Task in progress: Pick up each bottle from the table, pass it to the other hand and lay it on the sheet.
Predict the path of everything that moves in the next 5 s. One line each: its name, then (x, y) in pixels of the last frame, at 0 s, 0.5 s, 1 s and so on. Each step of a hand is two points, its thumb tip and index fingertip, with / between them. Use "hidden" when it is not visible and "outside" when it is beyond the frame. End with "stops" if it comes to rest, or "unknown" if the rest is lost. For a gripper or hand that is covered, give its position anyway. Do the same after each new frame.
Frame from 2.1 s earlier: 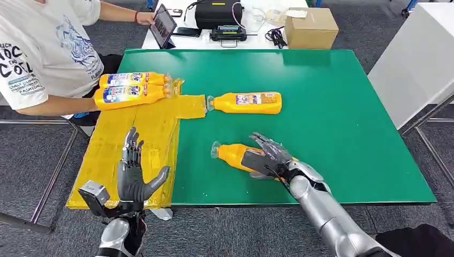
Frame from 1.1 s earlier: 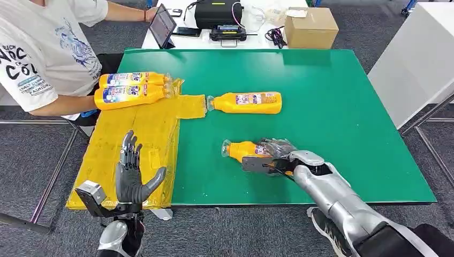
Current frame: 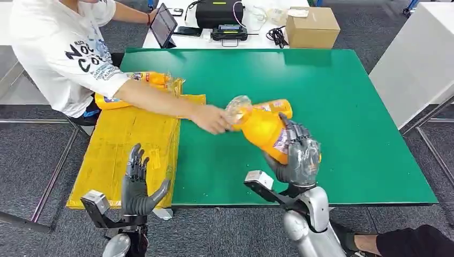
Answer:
orange detergent bottle: (273, 133) (247, 152) (217, 167) (189, 175) (188, 176) (182, 177) (177, 171) (160, 158) (140, 140) (132, 130) (128, 145)
orange detergent bottle: (255, 113) (257, 142) (258, 160) stops
left robot hand: (168, 180)/(138, 144) (182, 186)/(162, 141) (193, 190)/(178, 140) (197, 191)/(182, 141) (197, 189)/(183, 143) (193, 185)/(180, 150) (187, 177)/(174, 145) (173, 160)/(155, 133) (159, 144)/(149, 120) (154, 144)/(161, 114) (151, 160)/(159, 139)
right robot hand: (264, 153)/(281, 114) (238, 171)/(255, 134) (214, 187)/(227, 151) (196, 199)/(200, 159) (194, 200)/(197, 160) (188, 202)/(190, 160) (184, 197)/(193, 152) (188, 187)/(199, 136) (204, 176)/(208, 120) (214, 167)/(214, 104) (210, 168)/(206, 107)
human hand on the left: (228, 117)/(233, 127) (202, 74)/(207, 82) (176, 43)/(181, 46) (154, 34)/(161, 30) (149, 39)/(153, 42) (149, 39)/(152, 42) (139, 36)/(143, 40) (125, 35)/(129, 41) (122, 41)/(127, 47) (116, 43)/(121, 49) (110, 41)/(115, 49)

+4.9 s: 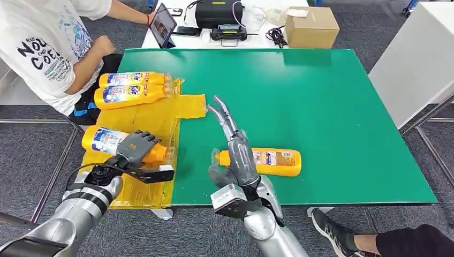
orange detergent bottle: (128, 145) (131, 147) (135, 149) (136, 150) (136, 149) (136, 149) (135, 142) (133, 114) (136, 109) stops
orange detergent bottle: (258, 161) (258, 161) (258, 161) (258, 161) (258, 161) (258, 160) (258, 159) (259, 156) (259, 155) (262, 153) (258, 145)
left robot hand: (151, 159)/(159, 139) (155, 162)/(161, 137) (161, 167)/(166, 133) (165, 170)/(167, 131) (171, 165)/(162, 126) (139, 148)/(113, 115) (117, 134)/(77, 108) (133, 139)/(95, 110) (139, 140)/(103, 112) (143, 141)/(109, 113) (152, 146)/(121, 115)
right robot hand: (211, 168)/(208, 106) (204, 169)/(200, 112) (198, 169)/(194, 117) (194, 169)/(190, 120) (191, 170)/(189, 121) (218, 166)/(222, 126) (241, 164)/(249, 131) (248, 169)/(253, 137) (253, 170)/(254, 137) (257, 167)/(257, 140) (254, 160)/(257, 133)
human hand on the left: (110, 40)/(115, 48) (111, 43)/(116, 50) (112, 45)/(117, 52) (112, 46)/(117, 53) (112, 48)/(116, 56) (114, 85)/(116, 94) (113, 112)/(114, 122) (101, 101)/(104, 109) (94, 90)/(94, 97) (99, 87)/(101, 96) (99, 85)/(101, 94)

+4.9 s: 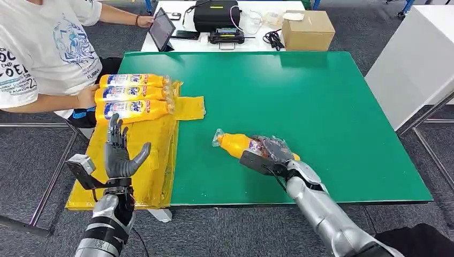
orange detergent bottle: (257, 150) (261, 128) (277, 123) (248, 147) (194, 173) (188, 173) (186, 173) (185, 173) (179, 166) (164, 152) (147, 146)
left robot hand: (149, 143)/(116, 114) (166, 154)/(140, 123) (172, 155)/(148, 123) (189, 173)/(175, 132) (199, 185)/(189, 140) (196, 181)/(188, 142) (194, 179)/(189, 144) (194, 179)/(191, 148) (188, 170)/(183, 142) (173, 151)/(163, 125) (161, 146)/(152, 121)
right robot hand: (254, 163)/(253, 137) (255, 148)/(273, 116) (268, 143)/(294, 114) (245, 166)/(264, 135) (203, 197)/(207, 161) (198, 198)/(202, 162) (195, 198)/(201, 162) (194, 198)/(201, 162) (193, 192)/(201, 156) (194, 178)/(202, 138) (205, 171)/(213, 125)

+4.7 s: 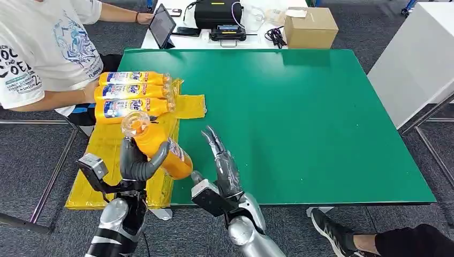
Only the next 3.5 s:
orange detergent bottle: (158, 146) (140, 147) (121, 147) (109, 150) (117, 157) (125, 152) (131, 146) (136, 140)
left robot hand: (167, 143)/(155, 118) (157, 148)/(150, 123) (146, 152)/(146, 127) (140, 159)/(145, 135) (146, 169)/(152, 144) (154, 168)/(158, 141) (149, 160)/(150, 133) (141, 150)/(138, 125)
right robot hand: (194, 173)/(202, 131) (213, 169)/(220, 121) (232, 166)/(238, 111) (247, 164)/(251, 103) (237, 163)/(237, 107) (231, 163)/(229, 111) (226, 164)/(225, 114) (221, 165)/(221, 118)
human hand on the left: (99, 82)/(101, 92) (99, 82)/(101, 92) (99, 82)/(101, 92) (99, 82)/(101, 92) (99, 83)/(101, 92) (103, 84)/(104, 93) (98, 67)/(101, 75) (92, 46)/(95, 52)

